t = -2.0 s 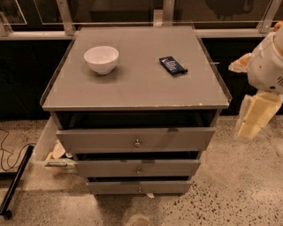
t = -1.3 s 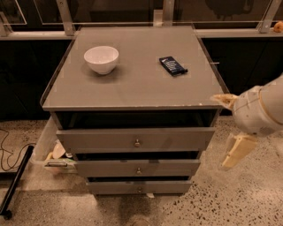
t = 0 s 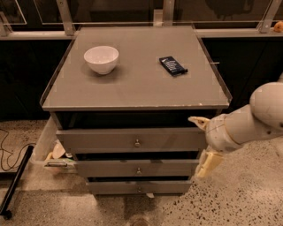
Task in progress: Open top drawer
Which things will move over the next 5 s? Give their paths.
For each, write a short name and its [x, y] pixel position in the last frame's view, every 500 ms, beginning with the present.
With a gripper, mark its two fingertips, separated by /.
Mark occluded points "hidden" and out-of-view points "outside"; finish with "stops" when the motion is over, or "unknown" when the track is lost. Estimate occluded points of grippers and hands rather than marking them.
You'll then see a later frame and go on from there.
gray top drawer: [136, 114] [136, 114] [136, 114] [136, 114] [136, 114] [136, 114] [136, 114] [136, 117] [135, 120] [135, 122] [135, 122]
robot gripper with yellow fingers: [188, 119]/[197, 177] [183, 120]/[189, 176] [182, 118]/[185, 171] [180, 116]/[180, 166] [177, 116]/[177, 164] [175, 117]/[175, 162] [174, 120]/[172, 150] [173, 127]/[172, 147] [173, 132]/[172, 147] [173, 134]/[173, 149] [173, 134]/[173, 150]

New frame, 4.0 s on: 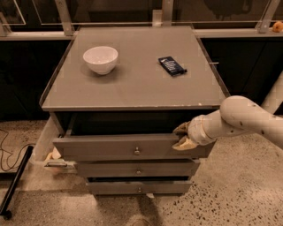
gray top drawer: [135, 120] [135, 122] [135, 122] [135, 123] [135, 124] [135, 126] [135, 128] stops
robot gripper with yellow fingers: [173, 132]/[172, 147] [173, 134]/[173, 149] [173, 134]/[173, 150] [175, 134]/[175, 155] [180, 130]/[180, 168] [184, 135]/[183, 163] [187, 139]/[186, 158] [187, 141]/[186, 157] [186, 141]/[185, 157] [186, 143]/[185, 157] [185, 144]/[186, 156]

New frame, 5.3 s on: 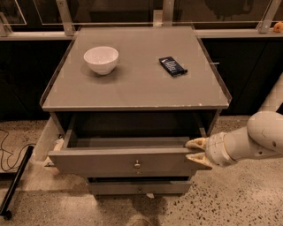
gray top drawer: [135, 130] [135, 130] [135, 130] [135, 130] [135, 130] [135, 132] [135, 134] [134, 144] stops
robot gripper with yellow fingers: [185, 145]/[186, 156] [184, 145]/[185, 167] [187, 134]/[191, 184] [187, 131]/[193, 188] [184, 134]/[189, 190] [183, 141]/[186, 177] [182, 147]/[182, 165] [185, 159]/[186, 175] [187, 161]/[188, 176] [188, 158]/[191, 185] [189, 155]/[193, 195]

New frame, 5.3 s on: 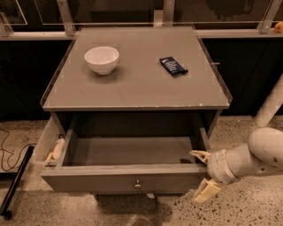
gray top drawer: [134, 145] [134, 147] [134, 149] [134, 151] [134, 152] [134, 153] [134, 153] [134, 156] [133, 159] [132, 161] [133, 163]
robot gripper with yellow fingers: [190, 153]/[195, 201] [189, 159]/[191, 193] [188, 166]/[188, 186] [189, 167]/[188, 187] [189, 169]/[189, 189] [190, 170]/[189, 190] [190, 170]/[189, 190] [192, 173]/[192, 198] [193, 175]/[193, 199] [195, 178]/[194, 198] [196, 182]/[196, 202]

